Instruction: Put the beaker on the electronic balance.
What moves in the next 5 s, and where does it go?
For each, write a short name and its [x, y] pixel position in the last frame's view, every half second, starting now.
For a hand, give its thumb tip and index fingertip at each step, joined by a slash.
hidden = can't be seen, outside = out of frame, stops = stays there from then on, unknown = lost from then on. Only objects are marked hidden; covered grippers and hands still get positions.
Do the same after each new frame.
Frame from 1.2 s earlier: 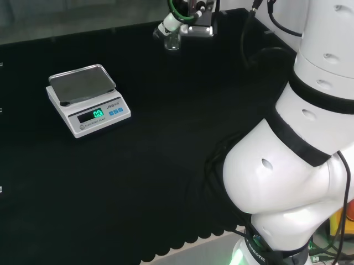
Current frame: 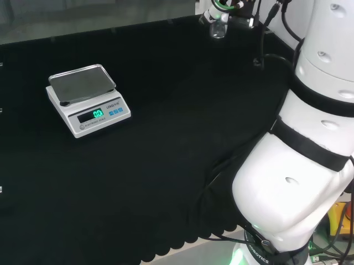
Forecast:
clear glass beaker: [220, 24] [155, 34] [94, 47] [88, 53] [81, 60] [76, 66] [79, 72] [82, 77] [85, 79] [88, 79] [88, 79]
robot hand: [202, 21]/[223, 21] [137, 34]/[158, 30] [77, 49]/[97, 43] [71, 56]/[91, 49] [65, 63]/[85, 55] [61, 69]/[81, 61] [65, 74]/[85, 66] [70, 78]/[88, 70] [72, 77]/[91, 70] [72, 73]/[95, 66] [72, 63]/[100, 57]

